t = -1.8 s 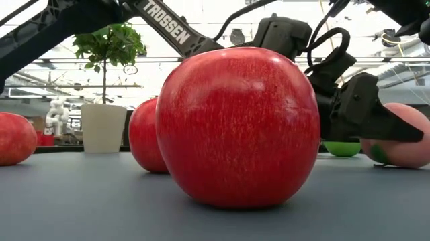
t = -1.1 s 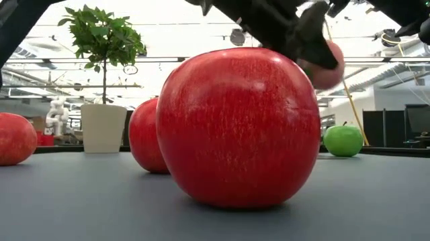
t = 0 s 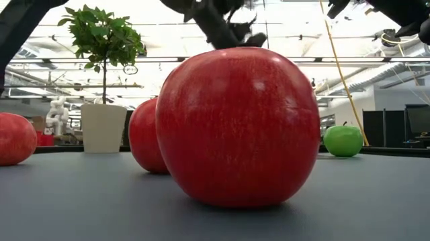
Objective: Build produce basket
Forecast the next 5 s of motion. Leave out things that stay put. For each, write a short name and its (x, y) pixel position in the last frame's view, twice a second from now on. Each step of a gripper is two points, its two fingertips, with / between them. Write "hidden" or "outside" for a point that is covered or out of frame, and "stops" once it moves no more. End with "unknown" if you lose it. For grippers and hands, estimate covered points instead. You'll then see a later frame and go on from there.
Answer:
robot's left gripper: (242, 80)/(261, 76) (225, 103)/(244, 101) (219, 121)/(238, 120) (218, 125)/(238, 125) (235, 102)/(253, 100) (273, 76)/(288, 70) (312, 74)/(333, 62) (394, 59)/(417, 41) (361, 77)/(389, 75) (326, 88)/(347, 80) (374, 80)/(392, 69)

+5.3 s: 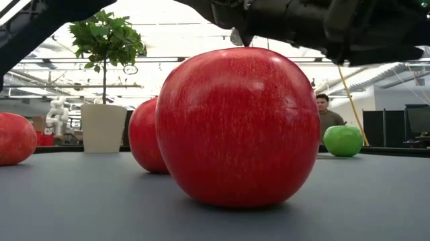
robot's left gripper: outside outside outside outside outside outside outside outside outside (336, 49)/(371, 39) (255, 75)/(275, 73)

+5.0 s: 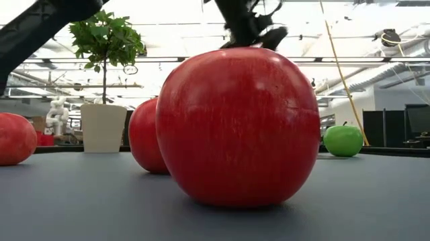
robot's left gripper: (255, 75)/(275, 73) (207, 105)/(225, 109) (197, 116)/(217, 122) (260, 68)/(281, 61) (318, 74)/(342, 66) (324, 93)/(348, 86) (307, 86)/(334, 86) (246, 83)/(261, 87) (189, 79)/(194, 81) (187, 79)/(183, 75) (187, 81)/(183, 81)

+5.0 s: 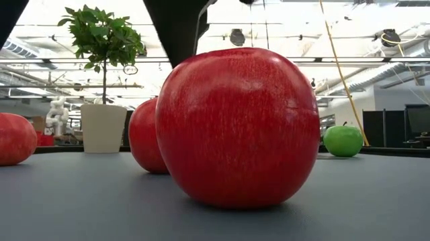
red apple: (167, 135) (163, 137) (163, 137) (171, 139) (190, 90) (219, 54) (244, 55) hidden hidden hidden hidden
robot's left gripper: (187, 81)/(183, 81) (163, 128)/(147, 149) (166, 142)/(149, 164) (173, 140)/(169, 166) (178, 112)/(185, 128) (206, 48)/(225, 52) (236, 77)/(258, 75) (241, 116)/(263, 114) (243, 116)/(265, 114) (258, 67)/(278, 53) (281, 9)/outside

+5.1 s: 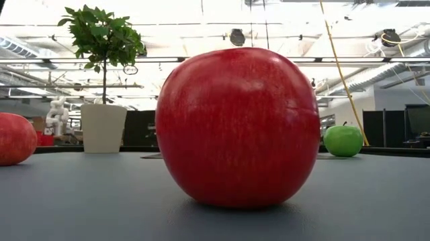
glossy red apple: (238, 127) (239, 124) (233, 124) (206, 114) (205, 70) (208, 60) (202, 83) (195, 107) (195, 117) stops
robot's left gripper: outside (266, 39)/outside (239, 124)/(247, 102) (226, 128)/(225, 112) (207, 68)/(224, 50) (201, 54)/(218, 54) (185, 83)/(203, 88) (186, 109)/(205, 114) (195, 101)/(213, 106) (203, 86)/(223, 87) (192, 48)/(210, 31)

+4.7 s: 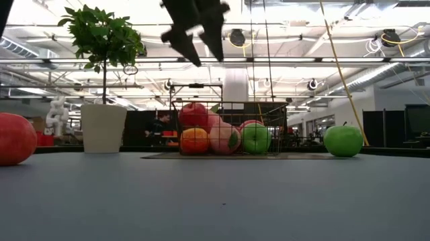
orange-red pomegranate: (5, 139) (5, 139) (5, 139) (4, 139) (56, 111) (120, 76) (204, 56) (224, 91) (225, 99) (231, 115) (238, 123)
robot's left gripper: (202, 67)/(223, 63) (143, 51)/(154, 35) (8, 90)/(18, 107) outside/(0, 129) outside/(4, 153) (111, 94)/(128, 84) (200, 65)/(218, 54) (219, 99)/(237, 90) (218, 99)/(236, 92) (221, 92)/(241, 82) (221, 41)/(236, 24)

